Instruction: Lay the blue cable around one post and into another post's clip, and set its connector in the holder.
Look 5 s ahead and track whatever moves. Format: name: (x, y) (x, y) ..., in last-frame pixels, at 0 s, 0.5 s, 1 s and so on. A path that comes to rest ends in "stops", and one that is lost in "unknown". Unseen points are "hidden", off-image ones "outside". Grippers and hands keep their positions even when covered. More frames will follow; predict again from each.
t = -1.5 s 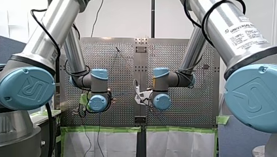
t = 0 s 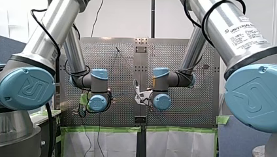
blue cable with connector: (100, 125) (100, 125) (100, 125) (99, 125) (99, 125) (98, 126) (96, 127) (98, 123) (101, 115) (107, 106) (103, 100)
robot's left gripper: (109, 96) (109, 96) (109, 96) (109, 96) (108, 98) (110, 107) (109, 109) (105, 103) (109, 91) (111, 76) (108, 64)
robot's right gripper: (150, 93) (150, 93) (150, 93) (150, 96) (150, 96) (150, 96) (151, 100) (153, 92) (151, 74) (149, 62) (149, 54)

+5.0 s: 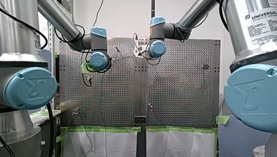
blue cable with connector: (103, 100) (104, 94) (105, 90) (105, 88) (105, 87) (104, 89) (108, 90) (113, 90) (113, 91) stops
robot's left gripper: (108, 64) (107, 55) (107, 49) (106, 47) (105, 48) (103, 44) (105, 40) (106, 35) (105, 35) (106, 40) (108, 51)
robot's right gripper: (149, 54) (148, 47) (147, 40) (145, 36) (144, 30) (143, 32) (144, 33) (147, 39) (151, 43) (152, 49) (156, 58)

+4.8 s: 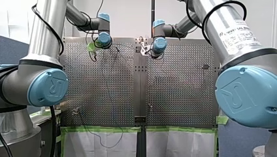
blue cable with connector: (112, 92) (114, 93) (115, 93) (116, 92) (121, 91) (128, 93) (131, 95) (132, 96) (132, 97) (131, 98) (126, 99)
robot's left gripper: (106, 44) (110, 59) stops
robot's right gripper: (154, 55) (158, 62) (164, 70) (168, 89) (172, 107) (182, 126) (186, 133) (188, 142) (190, 152) outside outside

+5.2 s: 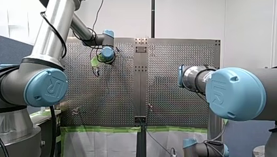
blue cable with connector: (124, 99) (120, 100) (119, 101) (119, 100) (119, 99) stops
robot's right gripper: outside (186, 154) (187, 146) (187, 137) (186, 122) (184, 108) stops

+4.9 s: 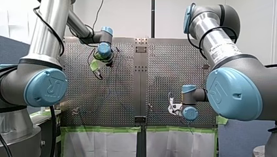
robot's left gripper: (109, 64) (105, 58) (97, 50) (97, 37) (100, 42) (100, 41) (102, 38) (103, 36) (103, 30) (101, 27) (98, 24)

